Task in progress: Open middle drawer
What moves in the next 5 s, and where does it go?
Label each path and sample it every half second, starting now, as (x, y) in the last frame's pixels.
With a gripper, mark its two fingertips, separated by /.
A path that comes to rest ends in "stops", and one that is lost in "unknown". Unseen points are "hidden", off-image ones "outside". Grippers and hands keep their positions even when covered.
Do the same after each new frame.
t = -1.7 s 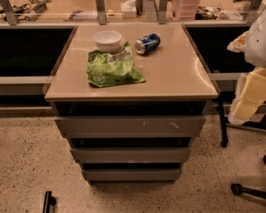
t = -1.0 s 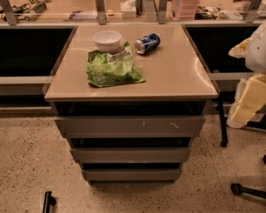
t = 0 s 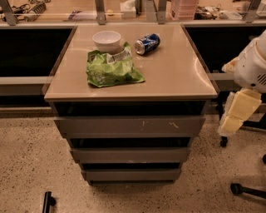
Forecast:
robot gripper: (223, 69)/(222, 133) (202, 98)/(193, 153) (180, 127)/(164, 173) (174, 131)/(163, 158) (169, 137)/(164, 149) (163, 149)/(162, 151) (158, 162)/(157, 164) (156, 167)/(155, 168) (155, 165)/(154, 166) (156, 162)/(155, 164) (160, 155)/(159, 157)

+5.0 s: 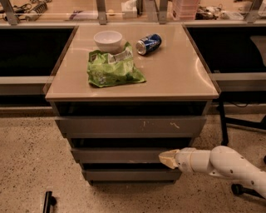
robot gripper: (160, 155)/(159, 157) (160, 150)/(160, 152) (161, 144)/(160, 146) (162, 144)/(161, 146) (164, 143)/(163, 145) (164, 143)/(164, 145) (164, 144)/(163, 146) (162, 142)/(162, 145) (161, 142)/(160, 144) (161, 144)/(160, 145) (163, 147)/(162, 149)

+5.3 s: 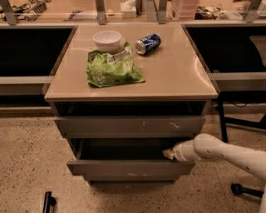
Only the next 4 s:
gray drawer: (131, 158) (131, 162) (131, 163) (131, 166) stops
robot gripper: (164, 151)/(163, 152) (165, 157)/(164, 159) (166, 159)/(165, 161) (164, 166)/(163, 167) (167, 167)/(166, 168) (173, 165)/(171, 167) (178, 164)/(177, 166) stops

